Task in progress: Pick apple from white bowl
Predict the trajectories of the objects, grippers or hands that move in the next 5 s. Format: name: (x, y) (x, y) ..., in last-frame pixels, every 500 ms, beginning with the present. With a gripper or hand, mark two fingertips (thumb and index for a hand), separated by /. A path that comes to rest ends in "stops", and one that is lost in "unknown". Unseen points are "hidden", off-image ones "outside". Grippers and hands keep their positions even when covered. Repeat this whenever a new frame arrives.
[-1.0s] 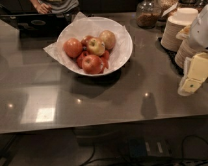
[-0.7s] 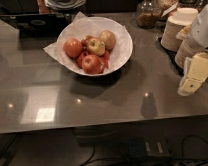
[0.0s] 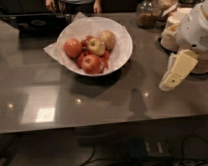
robot gripper with yellow fingers: (163, 88)/(163, 35) (140, 83)/(140, 35) (127, 82)/(127, 36) (118, 83)/(118, 40) (108, 83)/(109, 46) (104, 81)/(107, 43) (100, 78)/(104, 43) (95, 76)/(99, 45) (93, 74)/(97, 44) (92, 73)/(96, 45) (91, 74)/(96, 47)
human hand on the left: (55, 9)/(54, 12) (62, 7)/(62, 10) outside outside outside outside outside (61, 2)/(60, 5) (54, 5)/(55, 9) (45, 10)/(44, 15) (11, 15)/(4, 24)
human hand on the right: (95, 13)/(98, 14) (96, 6)/(97, 10) outside outside outside outside outside (66, 3)/(69, 5) (73, 7)/(76, 10) (110, 11)/(113, 13) (101, 12)/(106, 14)

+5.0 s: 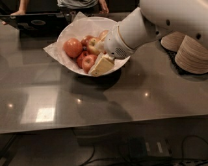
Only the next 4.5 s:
red apple with sticker: (92, 64) (92, 64) (92, 64) (92, 64) (91, 64) (91, 64) (92, 63) (93, 61) (95, 59) (96, 43)
robot gripper with yellow fingers: (91, 74)/(96, 47) (89, 75)/(93, 52) (87, 75)/(92, 53) (86, 75)/(91, 54) (86, 75)/(91, 55) (86, 74)/(91, 55) (87, 71)/(92, 53) (87, 68)/(94, 51) (88, 66)/(95, 49) (91, 51)/(96, 33)
human hand on the left: (11, 15)/(4, 24) (10, 15)/(4, 24) (9, 15)/(4, 24) (23, 15)/(20, 23) (65, 15)/(67, 19) (94, 15)/(98, 16) stops
human hand on the right: (101, 12)/(106, 14) (97, 11)/(101, 14) (95, 12)/(98, 14) (94, 10)/(98, 12) (100, 5)/(102, 6) (104, 1)/(105, 3) outside outside outside outside

